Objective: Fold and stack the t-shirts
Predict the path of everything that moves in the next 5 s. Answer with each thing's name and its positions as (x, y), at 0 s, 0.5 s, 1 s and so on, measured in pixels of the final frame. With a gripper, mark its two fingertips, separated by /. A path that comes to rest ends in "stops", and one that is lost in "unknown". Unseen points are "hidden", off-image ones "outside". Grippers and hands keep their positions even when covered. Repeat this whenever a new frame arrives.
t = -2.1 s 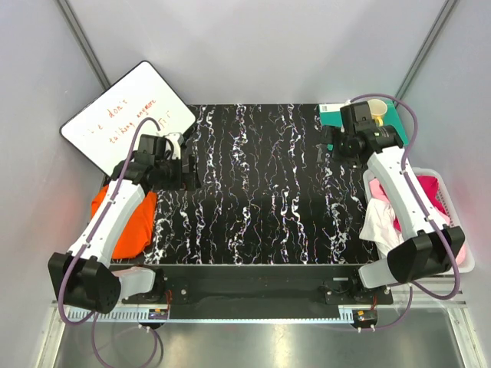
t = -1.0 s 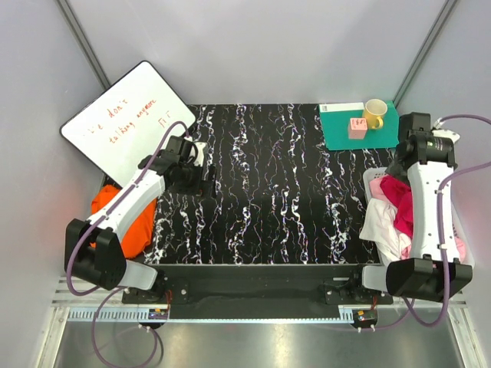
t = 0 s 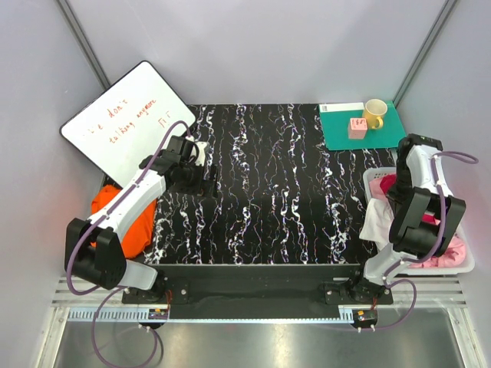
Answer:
red t-shirt: (414, 205) (414, 205) (415, 205) (416, 202) (410, 171) (339, 154) (257, 149) (258, 176) (279, 176) stops
robot's left gripper: (193, 192)/(217, 196) (194, 194)/(217, 198) (194, 194)/(217, 198) (193, 194)/(217, 198) (193, 195)/(217, 198) (187, 181)/(212, 183) (161, 156)/(190, 152) (170, 160)/(198, 157) (225, 165)/(250, 171) (272, 192)/(293, 205) (300, 202)/(318, 218)
robot's right gripper: (398, 217)/(398, 217) (397, 191)/(422, 210) (397, 207)/(421, 222) (405, 214)/(405, 214) (430, 147)/(430, 147) (362, 99)/(362, 99) (254, 132)/(254, 132) (287, 141)/(287, 141) (286, 140)/(310, 142) (339, 125)/(368, 133) (336, 153)/(363, 160)

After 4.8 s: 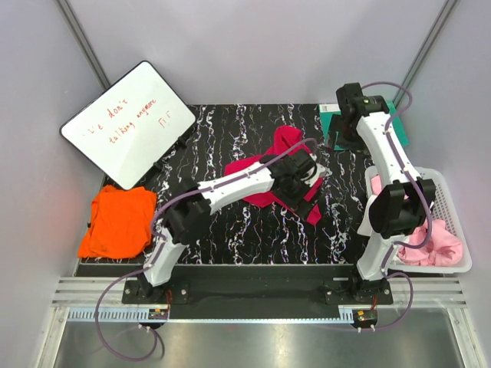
red t-shirt: (279, 175) (279, 175) (279, 175) (278, 173) (277, 171) (273, 166) (261, 162) (253, 162) (250, 162) stops
robot's left gripper: (287, 203)/(306, 218) (307, 215)/(324, 232) (313, 217)/(321, 226) (309, 208)/(309, 208) (276, 165)/(276, 165) (235, 124)/(235, 124) (198, 117)/(198, 117) (201, 112)/(201, 112) (202, 117)/(202, 117) (200, 117)/(200, 117) (199, 122)/(199, 122)
robot's right gripper: (335, 152)/(362, 158) (349, 148)/(375, 157) (354, 143)/(381, 152) (351, 156)/(379, 166) (338, 166)/(364, 176) (320, 174)/(342, 185) (305, 184)/(326, 193) (278, 189)/(297, 198) (271, 199)/(286, 207) (267, 209)/(270, 210) (273, 207)/(289, 212)

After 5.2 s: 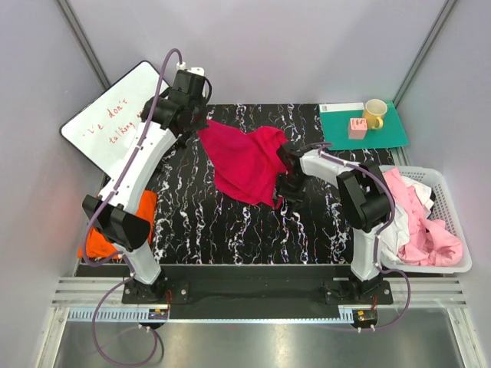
red t-shirt: (249, 162) (249, 161) (252, 162) (251, 157) (250, 158) (253, 180) (246, 192) (245, 205) stops
robot's left gripper: (199, 123)/(199, 123) (197, 123)/(197, 123) (199, 127)/(199, 127) (192, 129)/(192, 129) (105, 110)/(105, 110) (174, 95)/(174, 95) (186, 127)/(186, 127) (151, 163)/(178, 152) (185, 134)/(212, 127) (225, 148)/(245, 142) (227, 160)/(246, 153)
robot's right gripper: (275, 208)/(290, 212) (271, 202)/(278, 204) (275, 195)/(275, 195) (320, 122)/(320, 122) (369, 113)/(369, 113) (334, 74)/(334, 74) (268, 107)/(268, 107) (225, 155)/(236, 153) (252, 141)/(275, 140) (298, 144)/(323, 149) (300, 172)/(323, 178)

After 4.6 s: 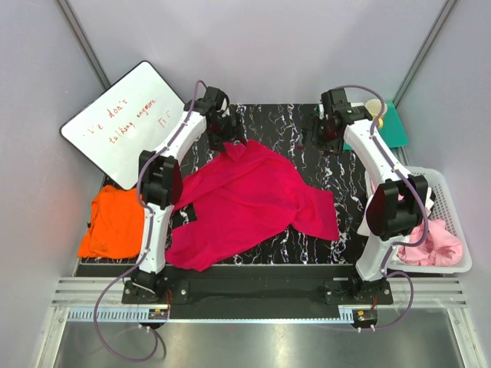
red t-shirt: (245, 205) (245, 205) (245, 205) (245, 205) (245, 205) (245, 204) (245, 204) (245, 204) (245, 203) (245, 203) (248, 181)
robot's left gripper: (226, 151)/(246, 144) (227, 160)/(245, 154) (225, 164)/(244, 157) (225, 163)/(244, 157) (224, 165)/(243, 159) (223, 165)/(243, 159) (223, 164)/(242, 159) (230, 151)/(245, 145) (228, 162)/(244, 156) (241, 154)/(241, 154) (228, 119)/(229, 119)
robot's right gripper: (299, 149)/(323, 154) (301, 176)/(324, 182) (314, 204)/(338, 208) (315, 210)/(336, 215) (325, 200)/(344, 210) (323, 195)/(338, 204) (327, 196)/(327, 196) (327, 199)/(327, 199) (328, 199)/(328, 199) (328, 199)/(328, 199) (336, 153)/(336, 153)

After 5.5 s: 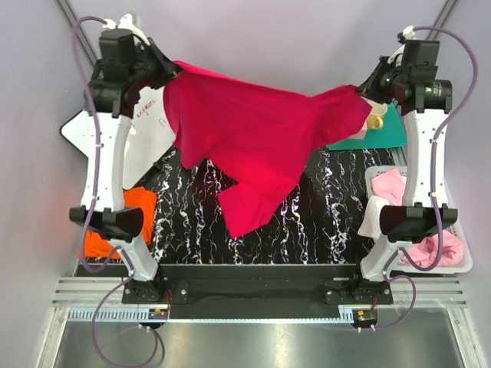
red t-shirt: (253, 135) (246, 145) (255, 188) (264, 201) (264, 201) (263, 201) (262, 202) (261, 210) stops
robot's left gripper: (180, 68)/(180, 68) (127, 97)/(127, 97) (110, 122)/(110, 122) (180, 125)/(180, 125) (197, 148)/(197, 148) (187, 144)/(187, 144) (183, 146)/(183, 146) (181, 159)/(181, 159) (179, 173)/(181, 172) (167, 181)/(189, 169) (164, 167)/(186, 156)
robot's right gripper: (358, 91)/(358, 91) (377, 95)/(377, 95) (430, 108)/(430, 108) (338, 100)/(338, 100) (324, 128)/(324, 128) (323, 127)/(323, 127) (325, 133)/(325, 133) (322, 168)/(322, 168) (321, 178)/(321, 178) (309, 185)/(330, 194) (318, 170)/(341, 176)

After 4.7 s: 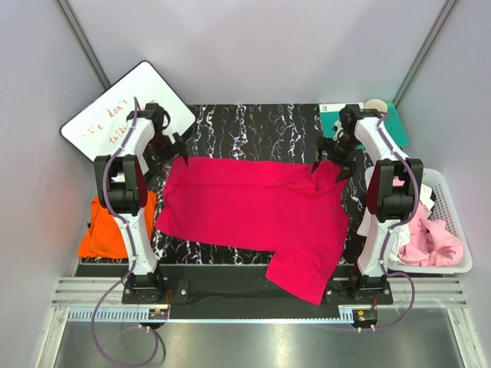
robot's left gripper: (164, 176)/(186, 165) (167, 166)/(185, 157) (180, 164)/(180, 164) (182, 166)/(182, 166) (183, 166)/(183, 166) (183, 169)/(183, 169) stops
robot's right gripper: (312, 174)/(335, 182) (319, 174)/(340, 179) (322, 172)/(322, 172) (314, 170)/(314, 170) (311, 181)/(311, 181) (313, 187)/(313, 187) (309, 193)/(309, 193) (301, 204)/(301, 204) (299, 175)/(299, 175) (310, 185)/(310, 185) (319, 189)/(319, 189)

